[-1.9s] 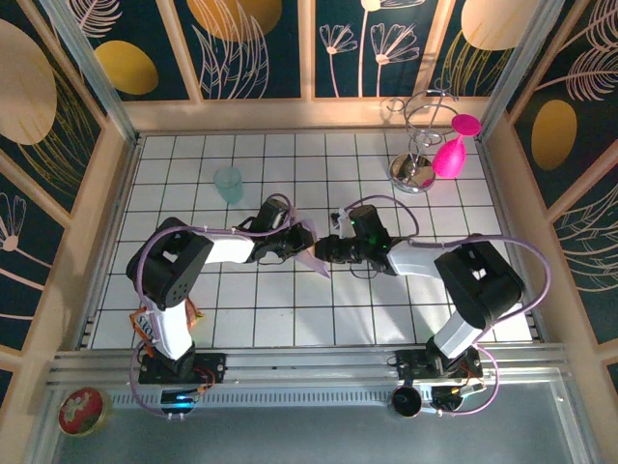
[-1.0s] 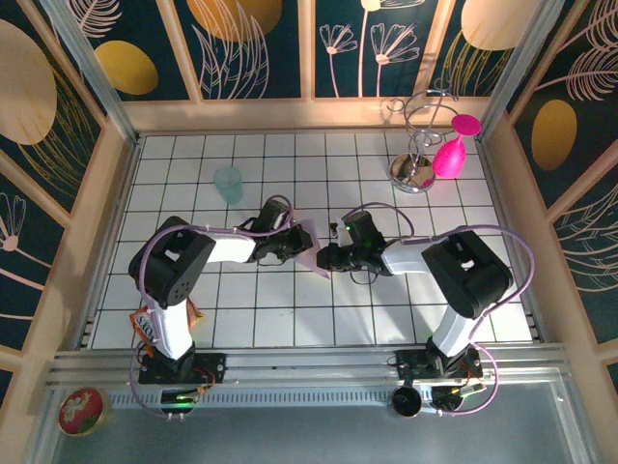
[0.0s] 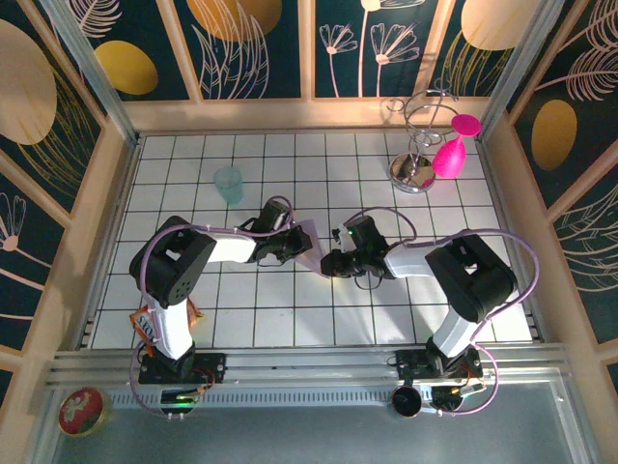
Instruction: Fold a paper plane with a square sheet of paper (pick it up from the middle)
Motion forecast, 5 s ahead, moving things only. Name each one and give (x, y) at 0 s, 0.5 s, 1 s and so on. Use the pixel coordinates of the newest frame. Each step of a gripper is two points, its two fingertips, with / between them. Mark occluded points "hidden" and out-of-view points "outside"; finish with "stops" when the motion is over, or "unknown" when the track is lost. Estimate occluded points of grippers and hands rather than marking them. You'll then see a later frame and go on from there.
robot's left gripper: (308, 246)/(310, 246) (309, 246)/(310, 246) (309, 246)/(311, 245) (309, 231)/(313, 229) (304, 225)/(308, 224) (305, 225)/(308, 224) (303, 232)/(306, 231) stops
robot's right gripper: (320, 269)/(322, 269) (317, 258)/(319, 258) (317, 259)/(319, 259) (320, 261)/(321, 261) (320, 261)/(321, 261) (320, 261)/(321, 261) (320, 261)/(321, 261) (320, 261)/(321, 261) (320, 259)/(322, 259) (310, 242)/(310, 242) (313, 252)/(313, 252)

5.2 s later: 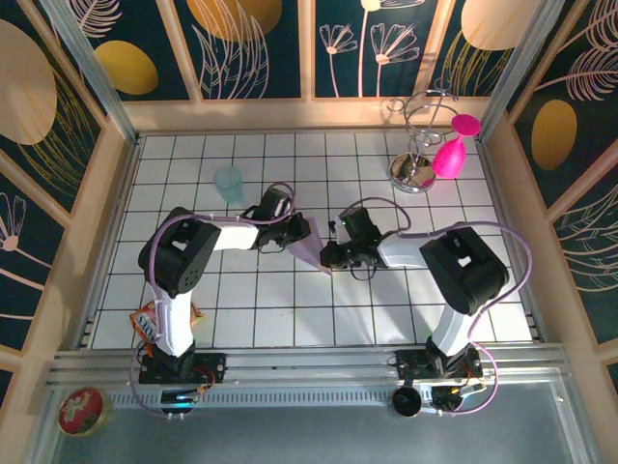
robot's right gripper: (320, 261)/(320, 261) (324, 268)/(324, 268) (328, 273)/(329, 273) (316, 255)/(316, 255) (320, 264)/(321, 264) (335, 280)/(336, 280) (324, 255)/(324, 255) (324, 253)/(325, 253) (315, 255)/(315, 255) stops

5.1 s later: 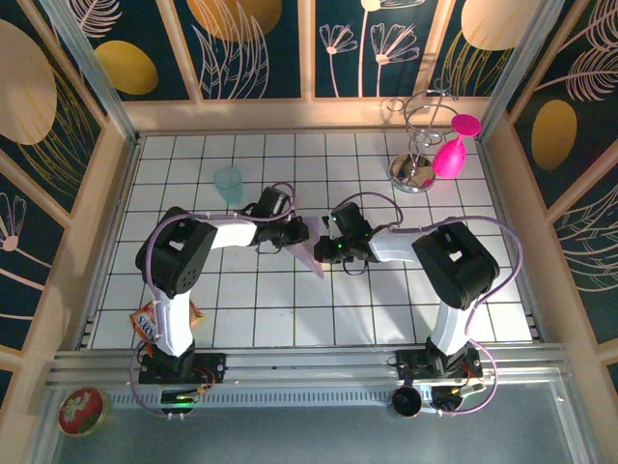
purple folded paper: (303, 242) (304, 239) (307, 239) (310, 242) (311, 243) (312, 241) (312, 230) (309, 214) (308, 201) (311, 200) (309, 193)
robot's left gripper: (304, 236)/(306, 235) (295, 221)/(297, 221) (281, 205)/(283, 204) (280, 205)/(287, 203) (278, 231)/(287, 224) (281, 230)/(290, 222) (286, 224)/(294, 216) (305, 213)/(311, 207) (313, 213)/(317, 210) stops
robot's right gripper: (317, 256)/(317, 256) (318, 253)/(318, 253) (321, 252)/(322, 252) (321, 240)/(328, 241) (319, 229)/(326, 231) (314, 240)/(318, 240) (318, 219)/(319, 219) (316, 200)/(316, 200) (315, 196)/(315, 197) (317, 195)/(318, 196) (335, 187)/(341, 193)

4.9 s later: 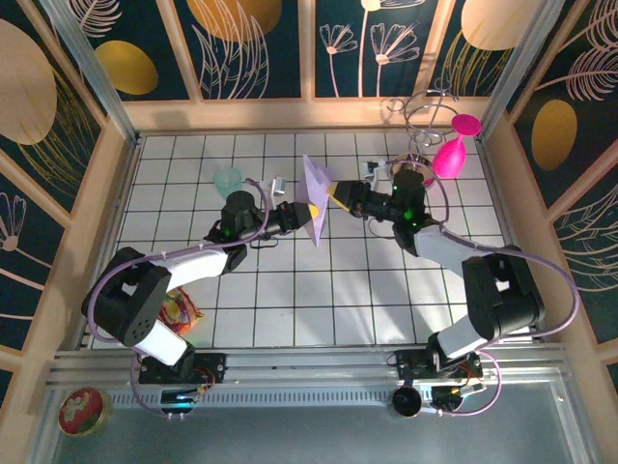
purple folded paper: (313, 195) (292, 185) (259, 207) (275, 222) (276, 221) (282, 225) (284, 220) (287, 224) (299, 231) (311, 240) (312, 241)
robot's left gripper: (316, 210)/(317, 210) (292, 199)/(295, 199) (266, 220)/(268, 220) (272, 231)/(275, 232) (285, 235)/(298, 237) (294, 226)/(311, 224) (279, 228)/(296, 225) (275, 232)/(289, 226) (297, 246)/(302, 243) (301, 250)/(305, 247) (301, 250)/(305, 247)
robot's right gripper: (327, 190)/(331, 195) (357, 192)/(368, 197) (366, 196)/(378, 202) (368, 201)/(381, 208) (369, 201)/(381, 208) (361, 203)/(375, 211) (343, 214)/(358, 221) (326, 227)/(339, 235) (322, 228)/(332, 237) (320, 242)/(329, 251) (322, 244)/(331, 252)

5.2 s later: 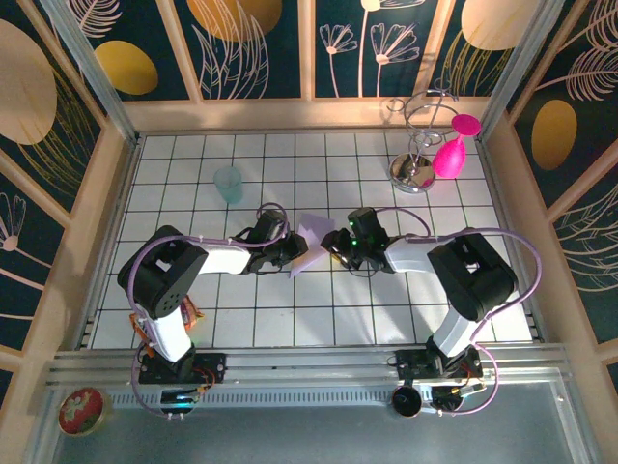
purple folded paper: (312, 241) (312, 241) (313, 238) (331, 229) (331, 229) (333, 230) (336, 234) (337, 237) stops
robot's left gripper: (301, 250)/(305, 247) (301, 250)/(305, 247) (300, 235)/(308, 232) (311, 236)/(325, 240) (319, 242)/(331, 251) (321, 246)/(329, 253) (323, 249)/(326, 252) (326, 254)/(326, 254) stops
robot's right gripper: (323, 245)/(331, 253) (315, 243)/(320, 249) (321, 244)/(321, 245) (336, 235)/(336, 235) (337, 234)/(337, 234) (336, 235)/(336, 235) (339, 234)/(346, 246) (355, 219)/(368, 234) (353, 226)/(367, 237) (341, 230)/(357, 239) (342, 235)/(356, 242)

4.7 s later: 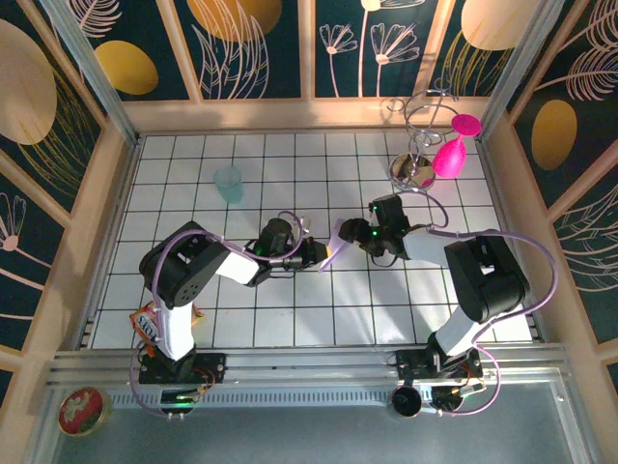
robot's left gripper: (329, 253)/(329, 253) (328, 254)/(328, 254) (324, 255)/(328, 253) (313, 251)/(323, 247) (310, 249)/(325, 249) (315, 242)/(333, 248) (316, 246)/(332, 252) stops
robot's right gripper: (341, 233)/(357, 242) (342, 235)/(356, 243) (342, 238)/(356, 244) (343, 239)/(357, 244) (342, 238)/(357, 244) (343, 238)/(357, 244) (343, 238)/(357, 244) (343, 238)/(357, 244) (344, 239)/(357, 244) (345, 235)/(356, 240) (332, 227)/(336, 229)

